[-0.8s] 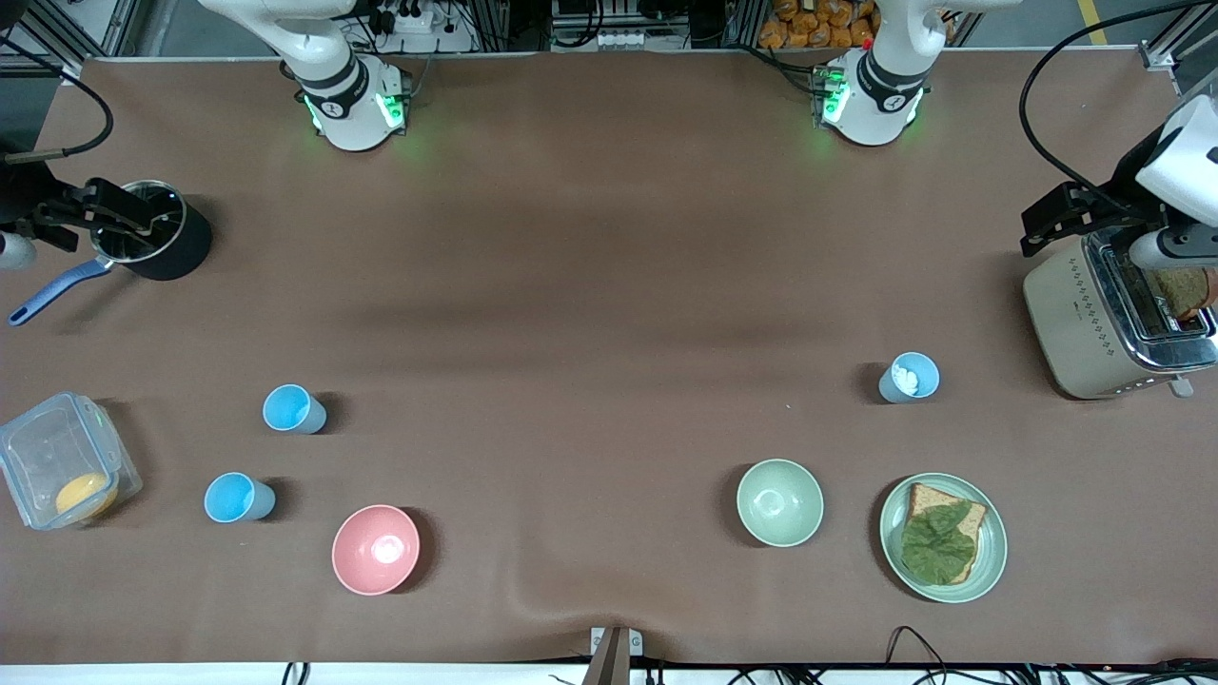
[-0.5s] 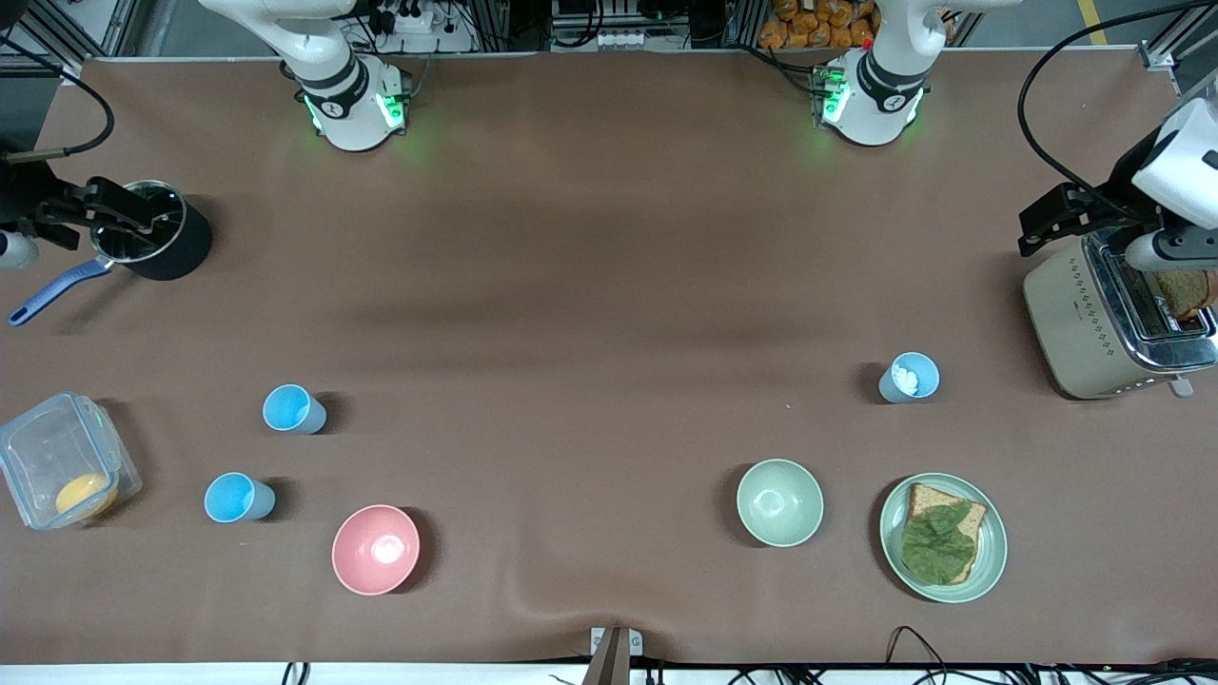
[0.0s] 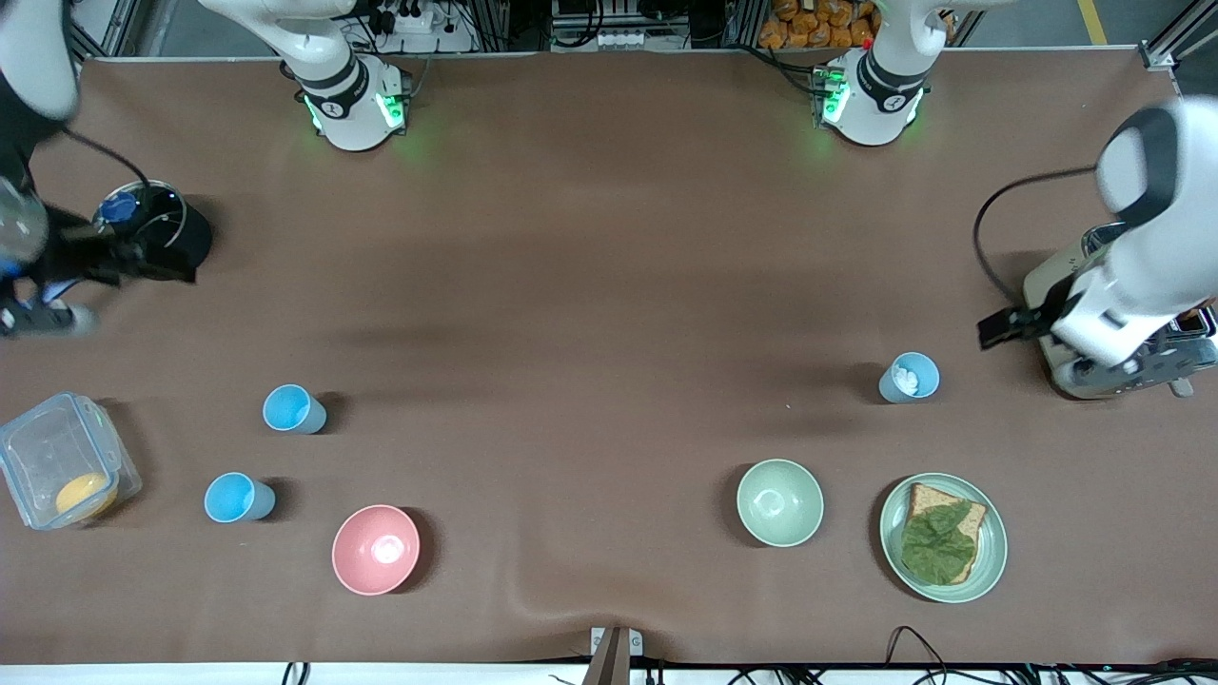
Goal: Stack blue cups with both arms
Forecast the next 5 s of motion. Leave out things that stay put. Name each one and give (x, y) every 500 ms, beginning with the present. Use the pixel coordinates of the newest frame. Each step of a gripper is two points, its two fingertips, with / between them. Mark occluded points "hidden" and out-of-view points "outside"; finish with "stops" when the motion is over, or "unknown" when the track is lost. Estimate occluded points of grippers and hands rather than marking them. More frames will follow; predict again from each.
pale blue cup with white contents: (910, 377) (910, 377) (909, 377) (894, 374) (741, 345) (623, 323) (577, 315) stops
empty blue cup: (293, 409) (293, 409) (293, 409) (293, 409) (293, 409) (293, 409) (293, 409) (304, 406) (324, 401) (355, 391) (521, 329)
robot's left gripper: (986, 342)/(1051, 336) (929, 363)/(983, 359) (917, 375)/(950, 372) (921, 378)/(923, 378) (785, 361)/(787, 361) (615, 305)/(617, 305) (586, 317)/(602, 315) (642, 332)/(700, 316) (845, 351)/(910, 338) (934, 330)/(1005, 325) (956, 305)/(1032, 299)
robot's right gripper: (121, 277)/(191, 274) (184, 395)/(245, 394) (223, 433)/(277, 431) (227, 415)/(280, 414) (215, 409)/(269, 408) (195, 413)/(251, 412) (230, 414)/(283, 413) (262, 410)/(295, 409) (287, 406)/(289, 406) (340, 391)/(342, 392) (507, 324)/(509, 324)

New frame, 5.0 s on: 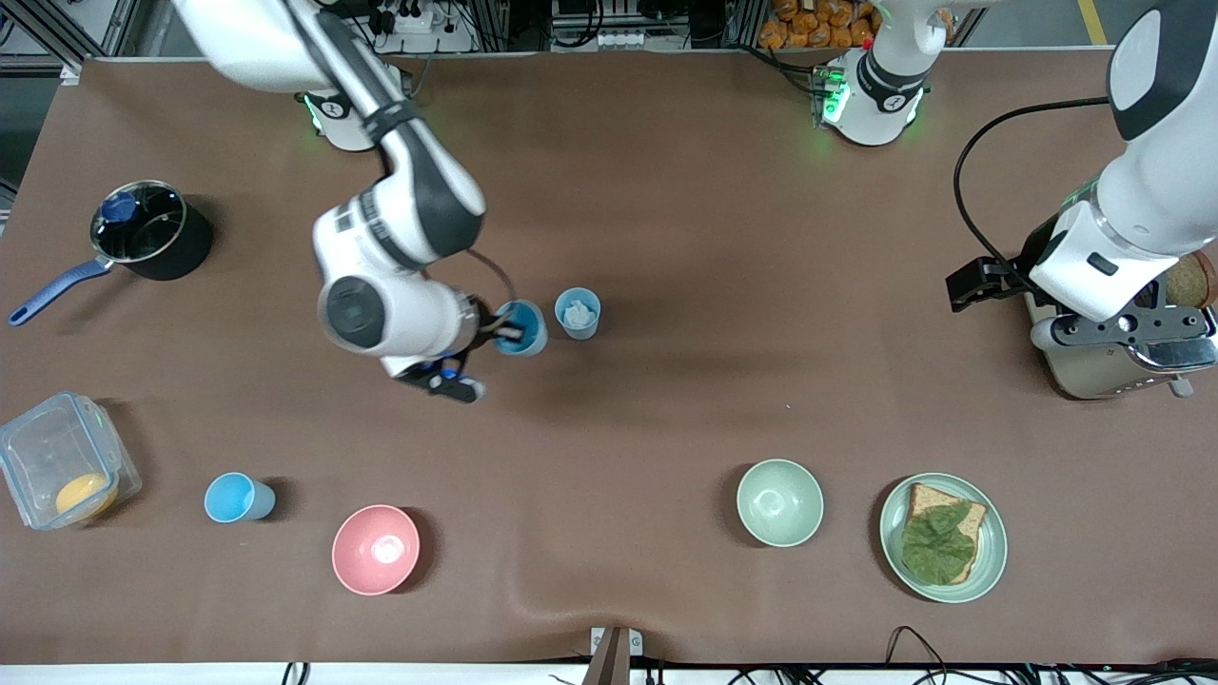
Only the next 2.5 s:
empty blue cup: (521, 329) (567, 303) (579, 303) stops
robot's left gripper: (956, 305)/(1032, 299) (976, 289)/(1055, 282) (984, 272)/(1064, 264) (995, 256)/(1076, 247) (986, 252)/(1068, 247) (978, 242)/(1060, 239)
robot's right gripper: (507, 324)/(509, 324) (552, 294)/(554, 295) (555, 291)/(568, 297) (435, 324)/(487, 338) (220, 335)/(274, 333) (109, 290)/(180, 282)

